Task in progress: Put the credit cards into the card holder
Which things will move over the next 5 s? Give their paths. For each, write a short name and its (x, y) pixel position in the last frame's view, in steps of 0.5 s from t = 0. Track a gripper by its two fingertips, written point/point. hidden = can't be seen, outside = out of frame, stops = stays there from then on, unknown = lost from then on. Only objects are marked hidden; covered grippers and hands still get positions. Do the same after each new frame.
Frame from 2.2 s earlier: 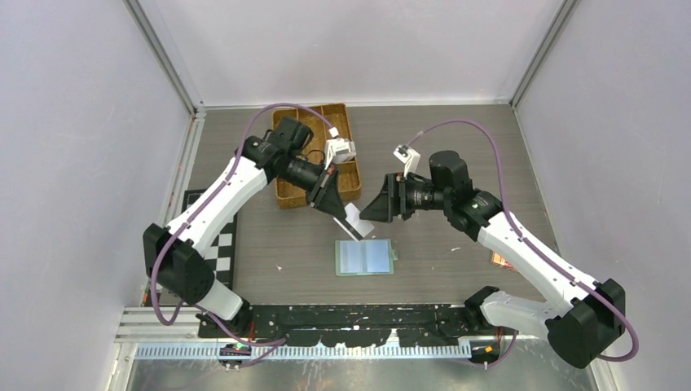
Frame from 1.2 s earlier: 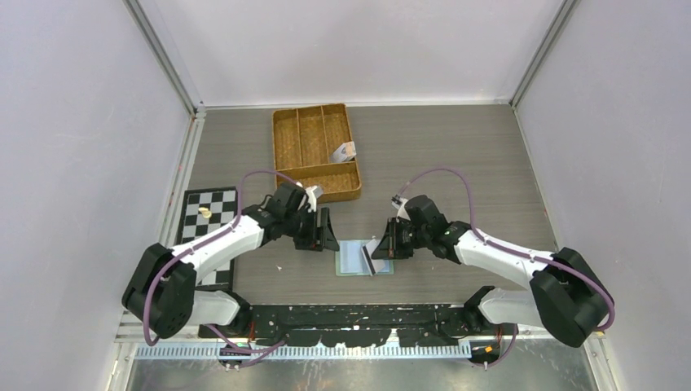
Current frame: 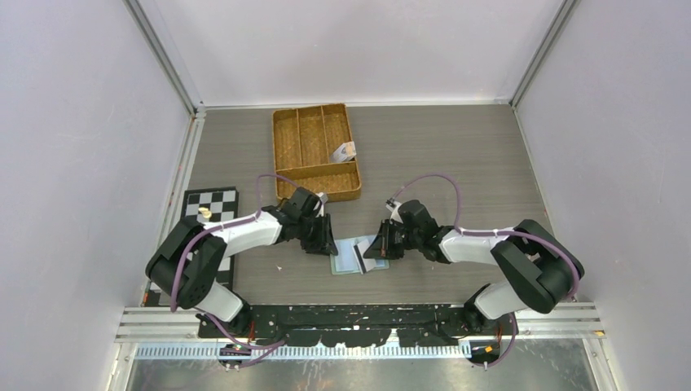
white card with black stripe: (365, 256) (363, 254) (361, 252) (361, 253) (362, 255) (362, 255) (358, 256) (353, 257) stops
robot's right gripper: (365, 256)/(365, 256) (361, 252)/(361, 252) (359, 251)/(359, 251) (356, 253)/(359, 253) (364, 253)/(376, 253) (364, 256)/(374, 257) (357, 259)/(366, 259) (349, 262)/(358, 262) (349, 257)/(362, 256) (368, 243)/(384, 244) (372, 251)/(384, 252)

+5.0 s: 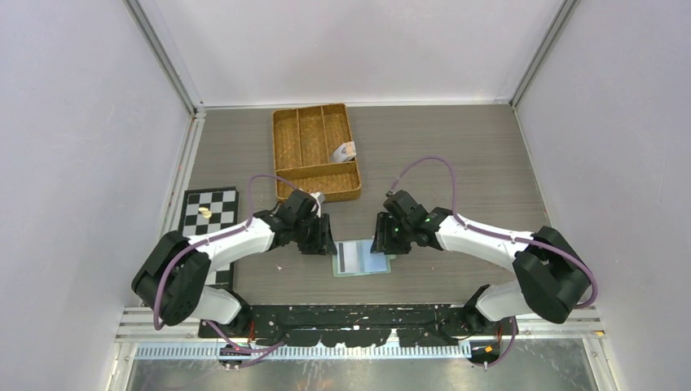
robot's left gripper: (326, 253)/(336, 251) (329, 254)/(337, 253) (330, 256)/(337, 255) (329, 256)/(336, 255) (318, 254)/(331, 252) (314, 223)/(331, 223) (339, 169)/(362, 170) (336, 151)/(359, 150) (341, 156)/(363, 155) (348, 156)/(368, 154) (354, 153)/(367, 152)
robot's right gripper: (372, 251)/(384, 252) (369, 253)/(380, 254) (363, 253)/(373, 254) (359, 251)/(368, 253) (342, 258)/(351, 259) (349, 226)/(369, 226) (377, 204)/(401, 207) (386, 216)/(409, 220) stops

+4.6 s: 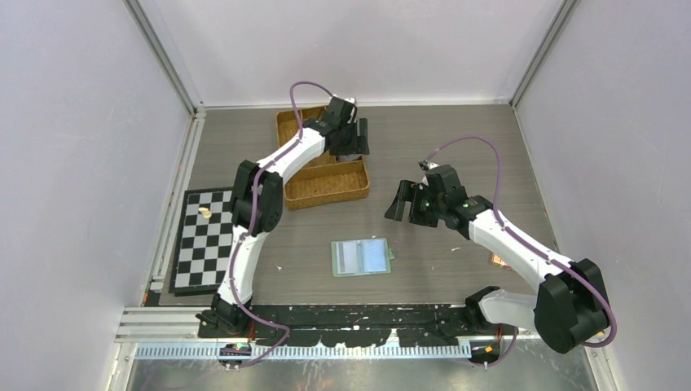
white card with black stripe: (348, 153) (351, 153) (350, 152) (346, 151) (336, 153) (348, 190) (361, 227) (369, 242) (372, 254) (367, 256) (366, 258)
robot's left gripper: (350, 154)/(369, 152) (355, 154)/(366, 153) (356, 154)/(362, 153) (348, 147)/(350, 147) (332, 147)/(333, 147) (348, 190)/(348, 190) (352, 219)/(352, 219) (337, 220)/(348, 225) (327, 250)/(342, 249) stops
robot's right gripper: (387, 215)/(410, 219) (387, 217)/(410, 221) (387, 217)/(410, 221) (388, 215)/(410, 220) (390, 215)/(412, 219) (377, 214)/(393, 211) (365, 231)/(376, 228) (369, 229)/(369, 229) (375, 251)/(375, 251) (371, 256)/(371, 256) (369, 256)/(369, 256)

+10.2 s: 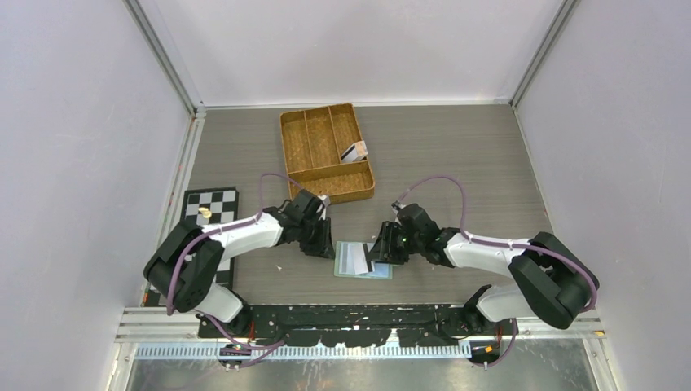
robot's left gripper: (328, 256)/(334, 255) (328, 262)/(337, 261) (337, 264)/(342, 263) (339, 264)/(343, 264) (338, 263)/(345, 263) (336, 226)/(355, 227) (351, 165)/(372, 163) (349, 154)/(369, 152) (354, 156)/(372, 154) stops
robot's right gripper: (367, 258)/(375, 260) (363, 262)/(371, 264) (359, 263)/(367, 264) (355, 260)/(363, 261) (354, 260)/(363, 260) (375, 225)/(398, 227) (394, 212)/(418, 217) (395, 219)/(418, 224) stops

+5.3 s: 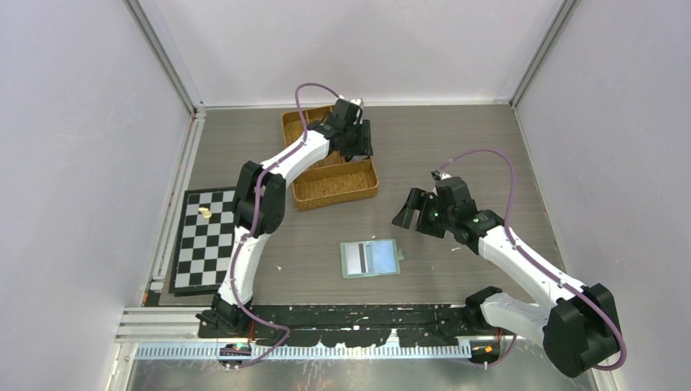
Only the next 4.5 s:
white card with printed marks: (355, 153) (357, 152) (353, 149) (347, 147) (342, 155) (340, 167) (340, 171) (338, 174) stops
robot's left gripper: (361, 154)/(373, 153) (363, 156)/(369, 155) (361, 151)/(362, 151) (344, 147)/(345, 147) (337, 157)/(338, 157) (331, 170)/(332, 170) (331, 172)/(331, 172) (329, 176)/(329, 176) stops
robot's right gripper: (395, 221)/(417, 228) (394, 221)/(416, 228) (394, 221)/(415, 227) (387, 244)/(405, 248) (382, 262)/(398, 264) (381, 260)/(394, 263) (382, 261)/(394, 264) (372, 259)/(384, 262) (367, 259)/(379, 262) (379, 259)/(391, 262)

